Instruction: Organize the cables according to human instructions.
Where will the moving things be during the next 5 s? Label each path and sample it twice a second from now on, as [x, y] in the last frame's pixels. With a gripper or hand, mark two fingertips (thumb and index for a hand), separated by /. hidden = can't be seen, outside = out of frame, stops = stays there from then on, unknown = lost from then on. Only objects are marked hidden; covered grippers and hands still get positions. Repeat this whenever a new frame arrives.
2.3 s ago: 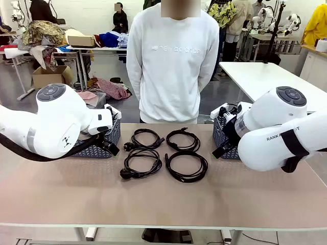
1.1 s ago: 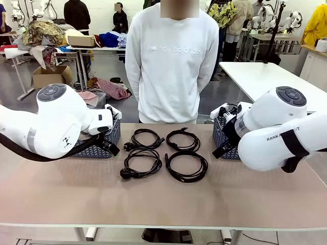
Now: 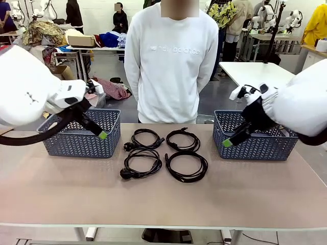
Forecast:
hand on the right: outside outside outside [197, 123]/[200, 127] [228, 90]/[236, 97] [231, 95]/[238, 103] [233, 100]/[240, 109] [236, 105]/[243, 114] outside outside outside
robot's left gripper: [105, 137]/[93, 126] [91, 128]/[83, 119] stops
robot's right gripper: [235, 132]/[224, 144] [245, 128]/[237, 138] [247, 127]/[239, 137] [247, 127]/[239, 137] [247, 127]/[239, 137] [247, 127]/[239, 137] [247, 127]/[239, 137] [246, 129]/[238, 139] [234, 134]/[220, 145] [220, 140]/[204, 150] [219, 141]/[203, 151]

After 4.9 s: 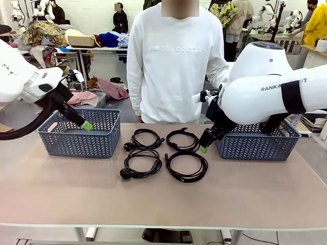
robot's right gripper: [219, 141]/[203, 151] [219, 141]/[203, 151] [209, 150]/[190, 157] [201, 157]/[182, 164] [194, 158]/[174, 165] [190, 163]/[171, 169] [189, 163]/[170, 169] [188, 164]/[169, 170] [188, 164]/[169, 170] [183, 166]/[172, 169] [177, 167]/[176, 167]

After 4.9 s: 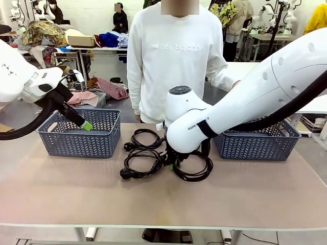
coiled black cable: [192, 166] [193, 160] [194, 154] [195, 148] [204, 128] [223, 115] [232, 113] [238, 113] [245, 113] [247, 114] [250, 115]
hand on the right: [235, 103]/[242, 112] outside outside outside [223, 103]/[225, 106] outside outside outside outside outside outside
robot's right gripper: [178, 167]/[175, 168] [178, 166]/[175, 167] [186, 164]/[183, 165] [180, 153]/[177, 154] [197, 138]/[195, 140] [222, 123]/[221, 125] [224, 123]/[224, 125] [224, 124]/[224, 125] [243, 123]/[243, 124] [250, 126]/[251, 128] [252, 126]/[252, 127]

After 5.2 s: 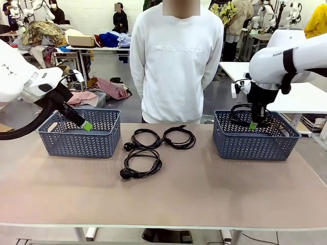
coiled black cable: [250, 116] [249, 120] [247, 142] stops
robot's right gripper: [252, 125]/[252, 127] [251, 125]/[251, 129] [251, 119]/[252, 129] [252, 120]/[253, 130] [252, 119]/[253, 131] [252, 120]/[253, 131] [244, 115]/[244, 127] [235, 125]/[233, 138] [223, 135]/[220, 148] stops

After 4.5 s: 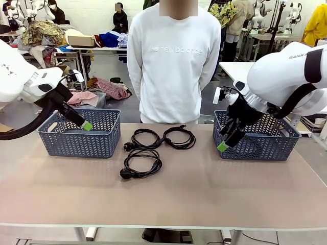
hand on the left: outside [138, 107]/[132, 112] [111, 105]/[105, 114] [98, 109]/[92, 120] [98, 112]/[92, 123] [96, 111]/[90, 122] [93, 110]/[88, 121] [92, 109]/[87, 120] stops
robot's left gripper: [89, 127]/[81, 118] [89, 127]/[81, 118] [89, 127]/[81, 118] [89, 127]/[81, 118] [89, 127]/[81, 118] [95, 129]/[87, 119] [120, 140]/[115, 125] [132, 148]/[127, 133] [132, 148]/[127, 133] [134, 153]/[130, 137] [145, 164]/[142, 149]

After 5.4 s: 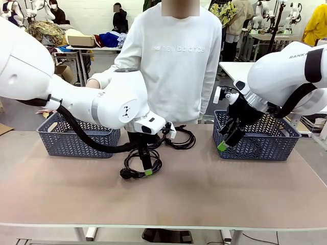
coiled black power cord: [142, 163] [142, 163] [142, 163] [142, 163] [142, 163] [142, 164] [144, 164] [149, 165] [143, 145] [132, 125] [115, 109]
hand on the left: [95, 109]/[89, 119] [95, 109]/[89, 120] [95, 109]/[89, 120] [96, 109]/[90, 120] [97, 110]/[91, 121] [98, 111]/[92, 121] [98, 111]/[92, 121] [98, 111]/[92, 121] outside outside [140, 122]/[137, 126]
robot's left gripper: [149, 172]/[145, 157] [149, 176]/[145, 160] [151, 177]/[148, 162] [151, 179]/[147, 164] [152, 178]/[149, 165] [151, 175]/[150, 169] [151, 174]/[151, 173] [155, 177]/[155, 175] [154, 158]/[153, 156] [135, 130]/[135, 128] [114, 119]/[115, 117]

